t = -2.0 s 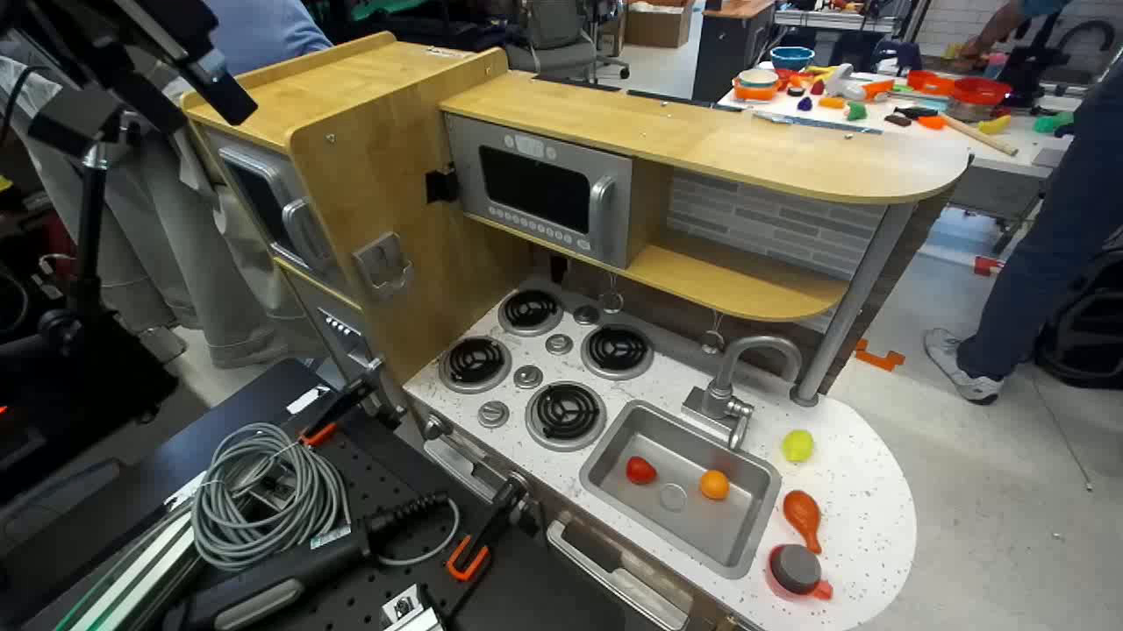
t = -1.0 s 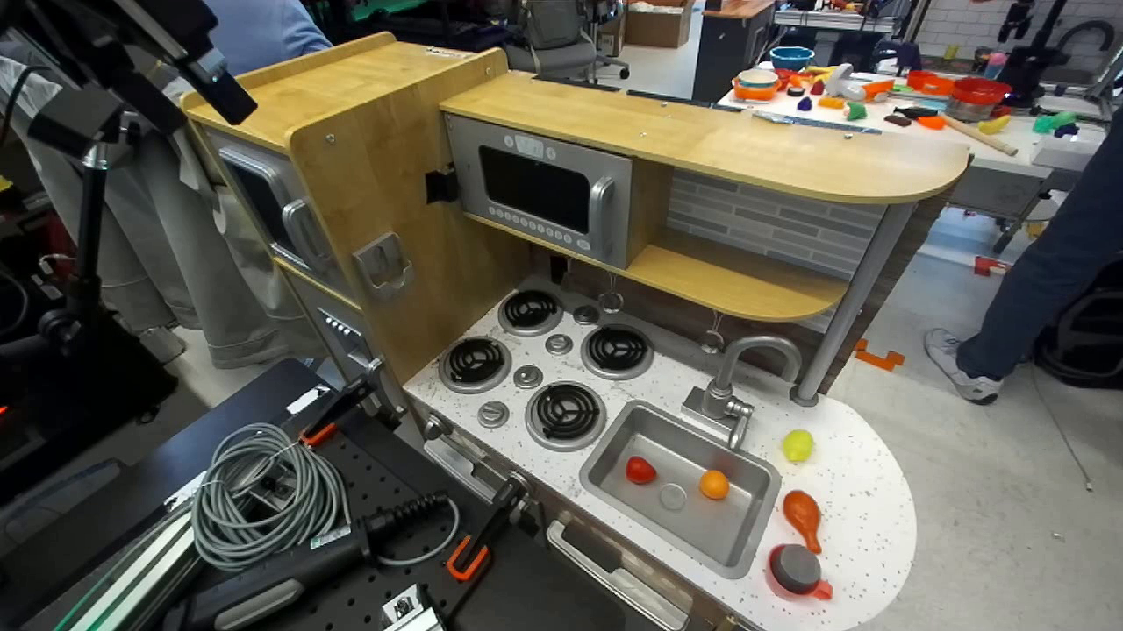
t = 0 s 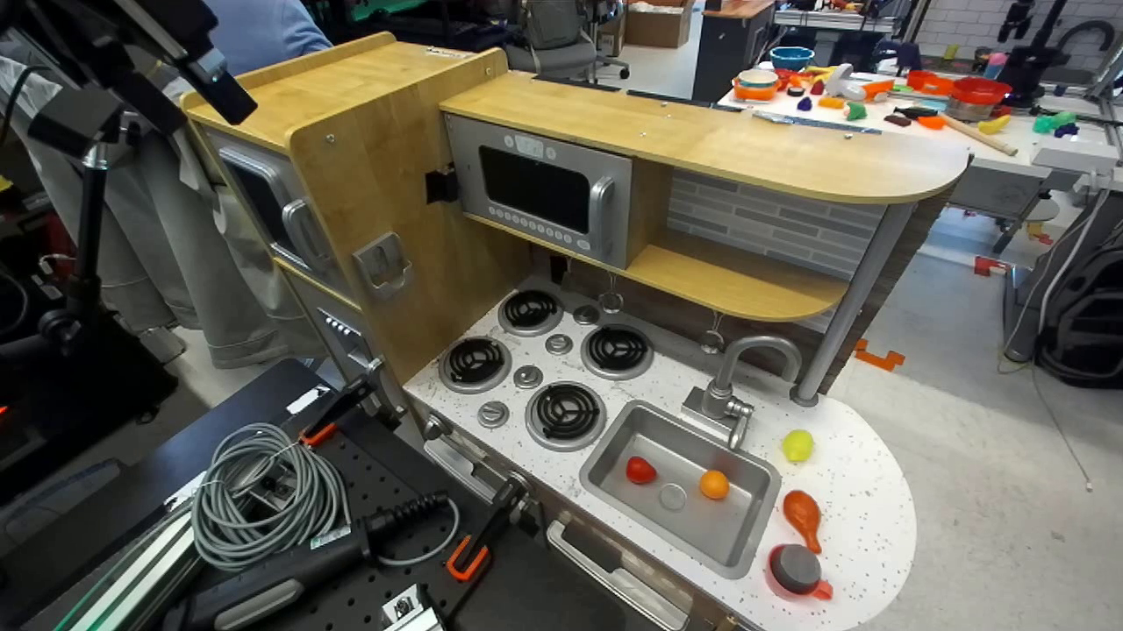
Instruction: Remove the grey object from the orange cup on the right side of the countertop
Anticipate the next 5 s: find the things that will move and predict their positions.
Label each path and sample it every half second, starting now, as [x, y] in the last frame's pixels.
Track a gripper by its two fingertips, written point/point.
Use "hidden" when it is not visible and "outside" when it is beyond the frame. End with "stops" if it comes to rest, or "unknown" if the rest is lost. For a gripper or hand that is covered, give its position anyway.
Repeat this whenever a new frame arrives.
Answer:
gripper: [243, 112]/[180, 125] [244, 113]/[181, 126] [350, 184]/[288, 183] [520, 378]/[453, 331] [587, 568]/[551, 467] outside/[650, 556] outside/[699, 568] [688, 607]/[740, 554] [730, 585]/[784, 538] [754, 578]/[811, 535] [782, 578]/[847, 542]

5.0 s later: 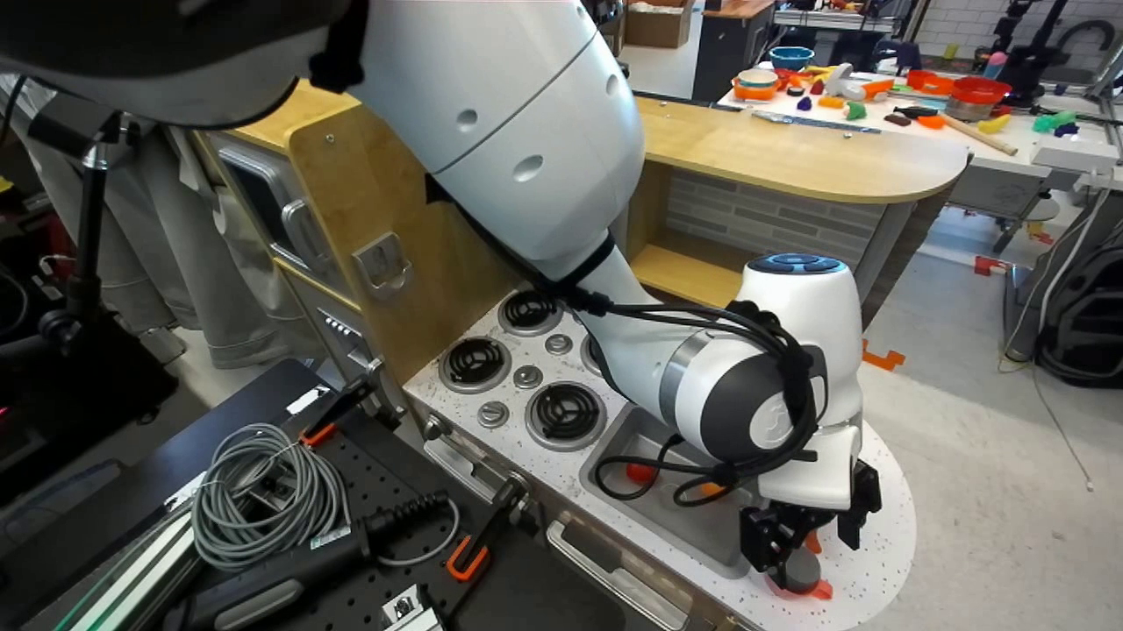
grey cylinder: [795, 568] [795, 568] [795, 568] [797, 568] [797, 562] [797, 542] [797, 520] [795, 511] [787, 550] [779, 590] [785, 619]
orange cup: [797, 573] [797, 573] [797, 573] [797, 573] [794, 569] [793, 560] [792, 552] [791, 545] [791, 545] [791, 545] hidden
gripper: [782, 578]/[847, 542] [764, 589]/[830, 561] [765, 591]/[829, 564] [771, 590]/[826, 565] [782, 574]/[811, 560] [783, 554]/[812, 540] [802, 495]/[832, 479] [776, 520]/[806, 506] [765, 551]/[796, 537] [757, 601]/[790, 587] outside/[798, 621]

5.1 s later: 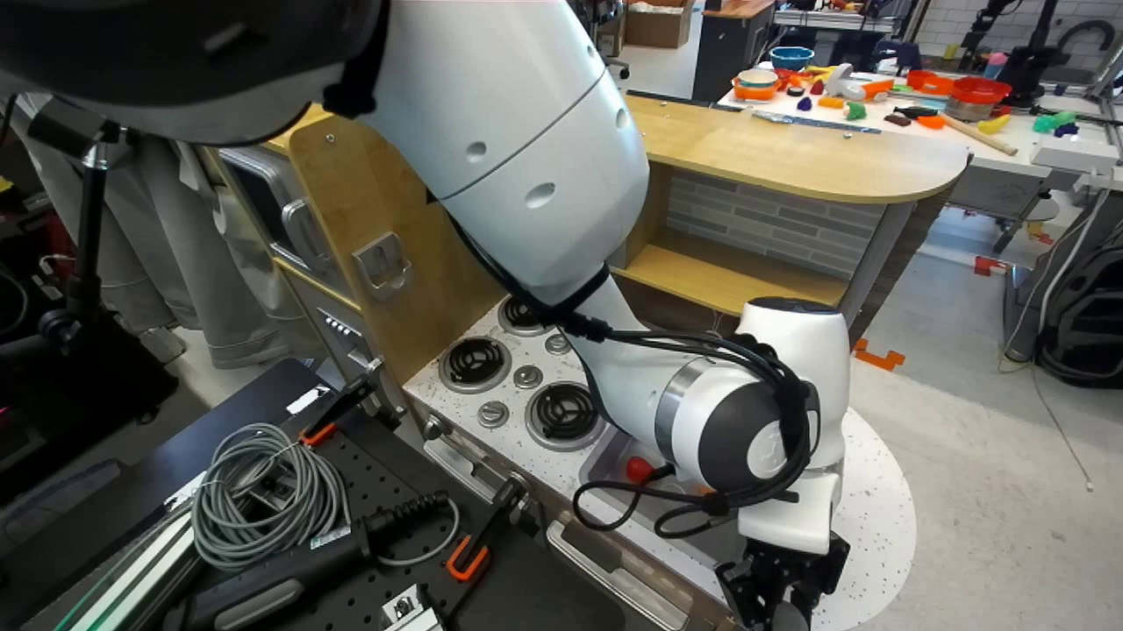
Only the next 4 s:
grey cylinder: [786, 622] [794, 611] [798, 589] [797, 600] stops
gripper: outside/[800, 625] [778, 628]/[809, 611] [785, 601]/[814, 583] [770, 607]/[819, 575] [756, 575]/[807, 535] [712, 512]/[746, 461] [642, 527]/[659, 462] [591, 463]/[584, 404] [500, 362]/[478, 317]

